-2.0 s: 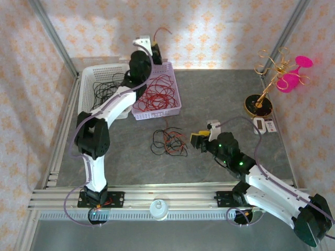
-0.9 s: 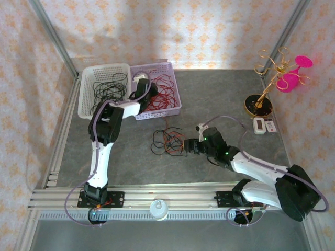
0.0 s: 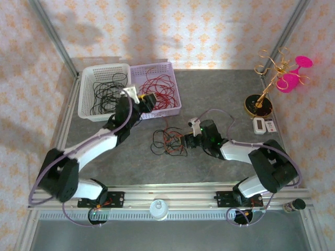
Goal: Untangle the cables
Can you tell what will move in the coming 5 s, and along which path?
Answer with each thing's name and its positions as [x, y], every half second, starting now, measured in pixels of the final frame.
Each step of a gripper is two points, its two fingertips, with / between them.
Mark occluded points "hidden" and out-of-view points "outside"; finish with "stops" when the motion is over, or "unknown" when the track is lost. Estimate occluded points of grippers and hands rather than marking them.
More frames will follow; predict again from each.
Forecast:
red cable: [173, 140] [175, 140] [176, 141] [177, 142] [178, 142] [179, 139] [179, 134] [178, 129] [176, 127] [180, 122] [178, 113]
black cable: [171, 142] [172, 143] [173, 143] [173, 144] [174, 144] [174, 145] [177, 144] [180, 142] [181, 141] [184, 140] [184, 140]
black cable: [170, 144] [171, 145] [172, 146] [172, 146] [173, 147] [175, 149] [176, 147] [178, 145] [178, 143] stops
long black cable: [165, 143] [167, 145] [168, 146] [169, 146] [169, 147] [171, 149] [172, 148] [173, 145] [174, 144] stops
robot's left gripper: [144, 95]/[152, 93] [141, 118]/[149, 119] [154, 123]/[161, 128] [166, 128]/[172, 136] [172, 135]/[173, 135] [177, 135]/[177, 135] [177, 132]/[177, 132] [171, 126]/[171, 126] [164, 114]/[164, 114] [166, 107]/[166, 107] [162, 96]/[162, 96]
robot's right gripper: [181, 138]/[187, 135] [183, 135]/[184, 134] [181, 127]/[181, 127] [179, 130]/[179, 130] [180, 129]/[182, 126] [178, 131]/[186, 127] [182, 125]/[190, 122] [185, 127]/[191, 126] [189, 131]/[196, 130] [191, 128]/[201, 124] [200, 123]/[210, 121]

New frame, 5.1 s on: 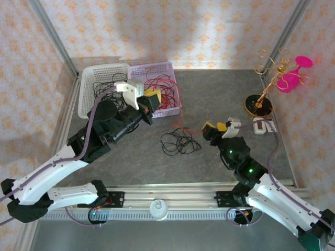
red cable: [178, 111] [162, 73] [160, 78] [158, 91] stops
black cable: [184, 140] [184, 140] [184, 140] [184, 140] [184, 140] [185, 140] [185, 139] [183, 135] [181, 129] [179, 127] [184, 118]
robot's left gripper: [159, 91]/[159, 91] [145, 54]/[145, 54] [147, 54]/[147, 54] [154, 85]/[154, 85] [147, 96]/[152, 95] [140, 88]/[149, 87] [146, 115]/[155, 116] [160, 123]/[166, 127] [169, 126]/[174, 133] [169, 128]/[175, 134] [172, 138]/[172, 138]
robot's right gripper: [207, 123]/[217, 123] [205, 130]/[216, 132] [199, 135]/[210, 137] [198, 138]/[209, 139] [190, 144]/[200, 143] [184, 136]/[192, 136] [188, 135]/[189, 135] [190, 117]/[190, 117] [180, 119]/[180, 119] [179, 119]/[179, 119] [184, 110]/[184, 110]

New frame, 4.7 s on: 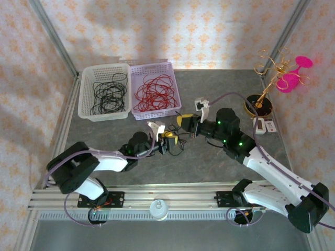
black cable: [178, 127] [188, 113] [196, 105] [206, 99] [213, 89] [202, 100] [189, 107] [188, 107] [182, 128] [175, 138] [177, 127]
black cable: [176, 139] [178, 140] [179, 142] [180, 144] [178, 143] [179, 146] [182, 150] [182, 152] stops
long black cable: [174, 143] [172, 143] [170, 144] [169, 145] [167, 145] [170, 147] [173, 150] [170, 153] [167, 154] stops
robot's left gripper: [172, 134]/[177, 137] [169, 139]/[169, 139] [167, 140]/[167, 140] [159, 147]/[159, 147] [160, 146]/[160, 146] [162, 135]/[168, 136] [167, 125]/[174, 129] [152, 124]/[162, 126] [127, 123]/[139, 125] [127, 115]/[139, 116] [158, 125]/[167, 130]
robot's right gripper: [178, 118]/[178, 118] [194, 97]/[194, 97] [205, 87]/[205, 87] [227, 71]/[227, 71] [234, 58]/[234, 58] [212, 69]/[212, 69] [195, 93]/[195, 93] [193, 93]/[193, 93] [186, 116]/[186, 116] [175, 128]/[175, 128] [180, 114]/[180, 114]

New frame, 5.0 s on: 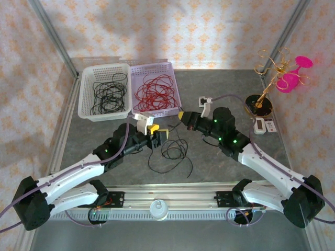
black cable: [177, 127] [177, 123] [176, 123] [176, 122] [177, 120] [179, 114] [179, 113] [182, 111] [187, 110] [178, 108] [162, 105]
robot's left gripper: [158, 126]/[167, 130] [160, 124]/[168, 126] [162, 124]/[167, 125] [166, 121]/[166, 121] [162, 119]/[162, 119] [164, 111]/[164, 111] [164, 113]/[164, 113] [163, 113]/[163, 113] [165, 127]/[165, 127] [149, 125]/[149, 125] [128, 110]/[128, 110]
robot's right gripper: [180, 114]/[180, 114] [180, 111]/[180, 111] [180, 110]/[180, 110] [181, 110]/[181, 110] [189, 113]/[195, 114] [185, 134]/[191, 132] [177, 129]/[181, 128] [184, 122]/[184, 122] [205, 95]/[206, 95] [223, 94]/[223, 94] [218, 108]/[218, 108]

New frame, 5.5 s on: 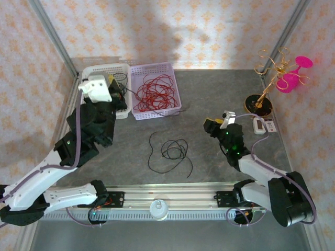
black cable: [145, 102] [131, 75] [98, 68] [92, 75] [95, 84] [99, 93] [102, 96] [104, 97] stops
robot's left gripper: [111, 77]/[111, 77] [103, 40]/[103, 40] [69, 30]/[69, 30] [56, 42]/[56, 42] [73, 48]/[73, 48] [92, 79]/[99, 76] [92, 85]/[105, 81] [106, 102]/[118, 99] [128, 137]/[137, 135] [130, 137]/[139, 135] [132, 136]/[140, 134]
robot's right gripper: [207, 119]/[216, 120] [203, 122]/[212, 122] [202, 127]/[210, 126] [200, 130]/[208, 130] [200, 130]/[208, 130] [200, 130]/[208, 130] [200, 131]/[208, 131] [193, 133]/[201, 133] [183, 156]/[190, 155] [187, 159]/[193, 158] [191, 158]/[191, 158]

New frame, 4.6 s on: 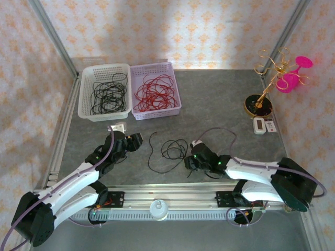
black cable: [181, 153] [182, 148] [179, 139] [177, 137] [175, 137] [158, 115] [142, 93] [116, 73] [110, 83] [109, 92] [110, 93]
robot's left gripper: [130, 137]/[139, 135] [134, 134]/[143, 133] [158, 129]/[167, 136] [167, 128]/[175, 140] [170, 133]/[170, 133] [161, 125]/[161, 125] [142, 103]/[142, 103] [104, 75]/[104, 75] [101, 85]/[101, 84] [100, 91]/[108, 88] [113, 102]/[123, 99]
robot's right gripper: [186, 161]/[192, 160] [191, 154]/[191, 154] [186, 135]/[186, 135] [183, 136]/[183, 136] [181, 132]/[182, 131] [186, 126]/[190, 125] [187, 132]/[195, 129] [186, 134]/[194, 131] [187, 141]/[195, 138] [185, 144]/[194, 142] [179, 141]/[188, 138]

